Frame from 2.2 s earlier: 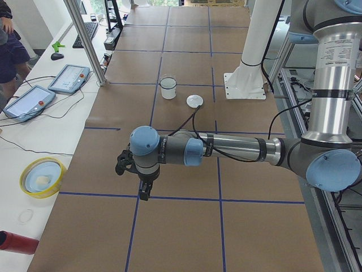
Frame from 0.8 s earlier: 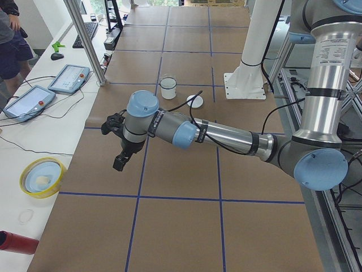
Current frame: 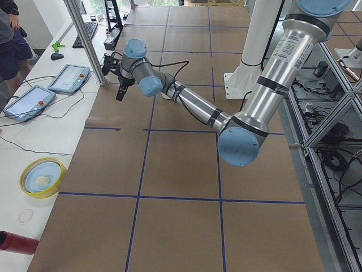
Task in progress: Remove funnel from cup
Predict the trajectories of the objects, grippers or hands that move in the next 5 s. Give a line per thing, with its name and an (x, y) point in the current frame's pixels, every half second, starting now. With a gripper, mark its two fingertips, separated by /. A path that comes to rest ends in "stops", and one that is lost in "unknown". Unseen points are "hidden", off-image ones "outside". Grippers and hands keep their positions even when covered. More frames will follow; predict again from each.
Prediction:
clear glass funnel: hidden hidden (167, 82) (167, 82) (167, 82) (167, 82) (167, 82) (167, 81) (166, 79) (160, 71) (153, 62)
robot's left gripper: (115, 106)/(123, 91) (140, 77)/(140, 64) (155, 71)/(152, 61) (163, 76)/(160, 68) (166, 77)/(163, 72) (165, 78)/(164, 75) (165, 78)/(164, 76) (165, 77)/(164, 76) (166, 73)/(166, 73) (167, 61)/(166, 61) (152, 54)/(151, 54)

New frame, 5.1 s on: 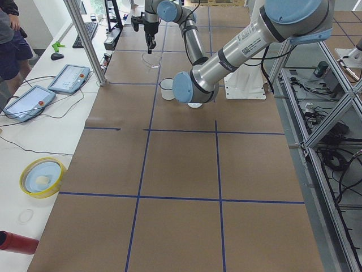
clear glass funnel: (152, 60) (138, 80) (130, 95) (133, 99) (135, 104) (136, 106) (136, 108) stops
robot's left gripper: (145, 55)/(145, 54) (126, 70)/(125, 69) (130, 88)/(130, 88) (134, 95)/(134, 95) (134, 97)/(134, 96) (136, 99)/(133, 92) (144, 90)/(143, 79) (169, 85)/(168, 75) (192, 92)/(191, 83) (196, 99)/(195, 89) (196, 100)/(195, 91)

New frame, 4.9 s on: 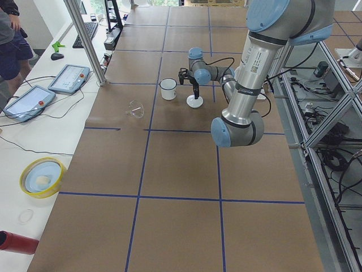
white round lid: (195, 101) (195, 101) (195, 101) (192, 95) (185, 88) (174, 83) (163, 79) (163, 79) (164, 80) (166, 81) (167, 82)
robot's left gripper: (196, 99)/(195, 90) (196, 102)/(195, 94) (196, 101)/(195, 96) (195, 98)/(194, 94) (187, 83)/(186, 79) (171, 75)/(170, 71) (163, 76)/(163, 73) (163, 79)/(162, 75) (164, 79)/(164, 76) (167, 79)/(166, 76) (169, 81)/(169, 78)

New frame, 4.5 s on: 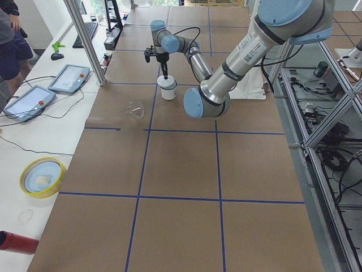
robot's left gripper: (166, 79)/(166, 76) (169, 81)/(169, 78) (169, 81)/(169, 78) (171, 81)/(170, 78) (172, 80)/(171, 72) (171, 77)/(170, 68) (149, 84)/(153, 74) (118, 140)/(130, 126) (146, 196)/(153, 176) (154, 201)/(160, 181) (154, 201)/(160, 180)

